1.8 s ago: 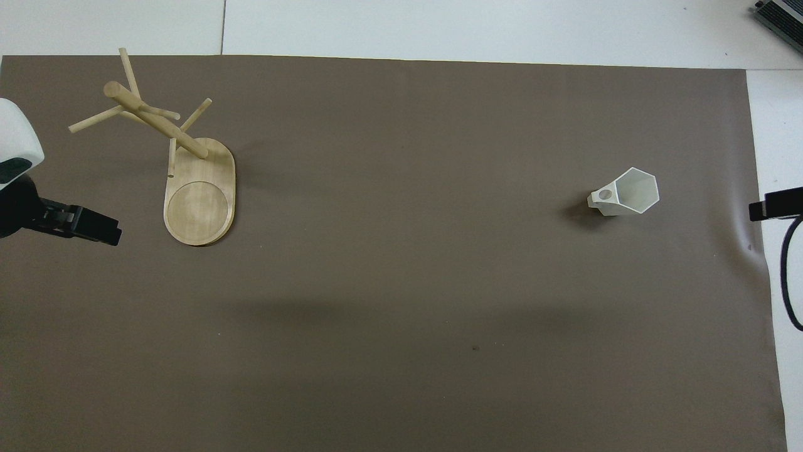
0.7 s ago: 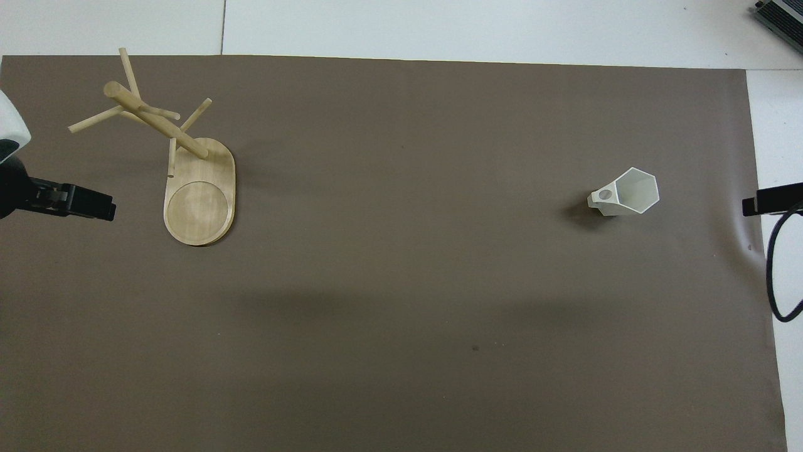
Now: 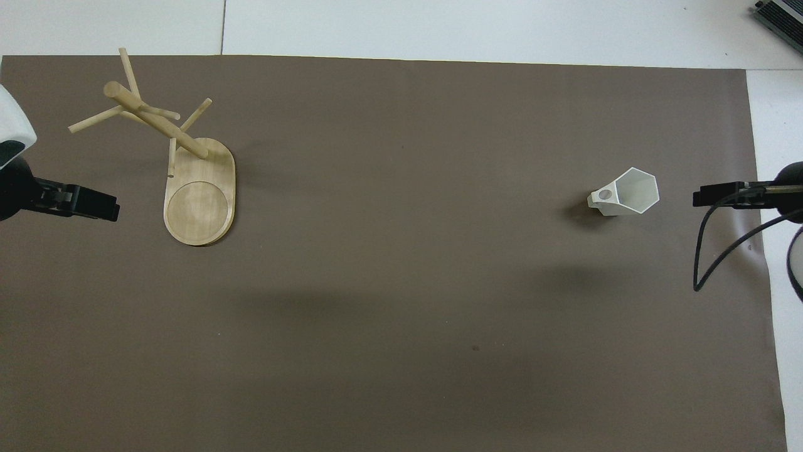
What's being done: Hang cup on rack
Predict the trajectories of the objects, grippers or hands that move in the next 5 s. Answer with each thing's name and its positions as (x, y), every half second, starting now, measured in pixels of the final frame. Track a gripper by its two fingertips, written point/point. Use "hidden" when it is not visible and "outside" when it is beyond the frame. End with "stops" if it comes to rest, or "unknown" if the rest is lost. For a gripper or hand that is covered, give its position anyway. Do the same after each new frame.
white faceted cup: (625, 193) (625, 193) (625, 193) (628, 195) (630, 195) (627, 186) (571, 155) (451, 141) (376, 164) (331, 207) (308, 216)
robot's left gripper: (110, 211)/(41, 202) (117, 213)/(48, 203) (118, 213)/(49, 203) (118, 213)/(49, 203) (119, 213)/(50, 203) (119, 214)/(51, 203) (119, 214)/(51, 203) (122, 216)/(54, 205) (132, 213)/(71, 191) (154, 204)/(115, 160) (196, 227)/(175, 167)
robot's right gripper: (745, 201)/(690, 200) (701, 198)/(652, 196) (684, 187)/(638, 185) (672, 194)/(640, 193) (656, 199)/(653, 198) (650, 188)/(647, 187) (601, 149)/(597, 150) (474, 142)/(470, 141) (387, 195)/(383, 194) (378, 218)/(374, 218) (338, 219)/(334, 219)

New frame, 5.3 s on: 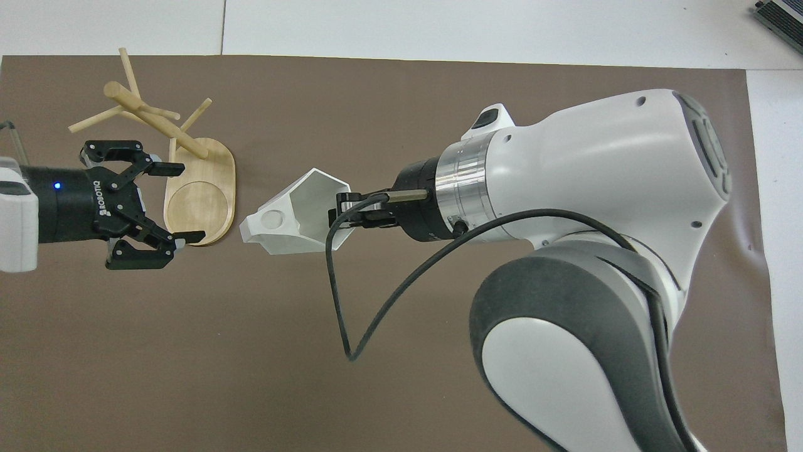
white faceted cup: (299, 215) (295, 210) (295, 210) (295, 207) (295, 207) (290, 202) (278, 190) (262, 175) (243, 159) (238, 148) (207, 119)
robot's left gripper: (219, 244)/(202, 181) (272, 248)/(250, 183) (296, 248)/(271, 183) (298, 239)/(280, 192) (298, 239)/(280, 192) (295, 238)/(277, 190) (287, 226)/(266, 180) (265, 208)/(237, 171) (257, 192)/(226, 168) (248, 167)/(216, 152) (227, 144)/(193, 131)
robot's right gripper: (334, 220)/(329, 220) (333, 214)/(329, 214) (332, 214)/(328, 214) (333, 211)/(329, 211) (332, 212)/(328, 212) (355, 216)/(309, 213) (380, 214)/(321, 208) (501, 206)/(451, 190) (630, 206)/(568, 200) (750, 199)/(683, 183) (773, 193)/(705, 178)

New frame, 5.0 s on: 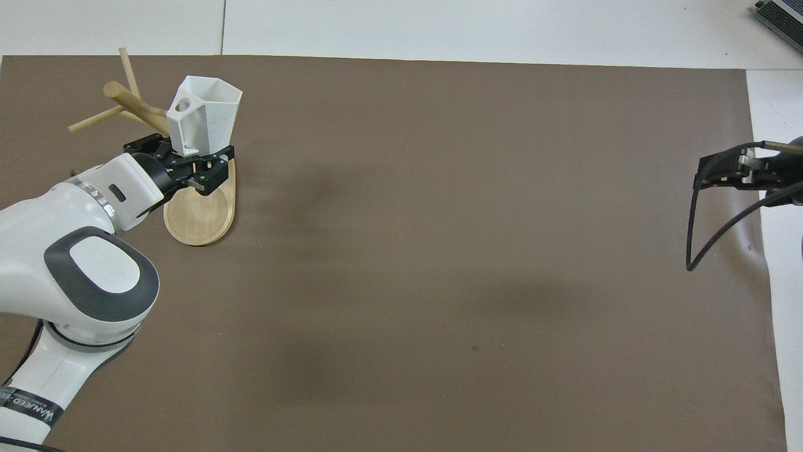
white faceted cup: (205, 117) (204, 112) (199, 111) (187, 115) (187, 119) (184, 122) stops
robot's left gripper: (227, 144)/(194, 131) (229, 141)/(196, 130) (217, 139)/(185, 131) (218, 139)/(188, 137) (221, 141)/(193, 143) (225, 138)/(184, 139) (192, 139)/(152, 134) (154, 170)/(106, 164) (93, 213)/(28, 204) (84, 219)/(13, 207) (90, 199)/(19, 186)
robot's right gripper: (775, 193)/(707, 178) outside/(746, 179) outside/(756, 209) outside/(751, 211) outside/(751, 211) outside/(749, 212) outside/(752, 212) outside/(766, 215) stops

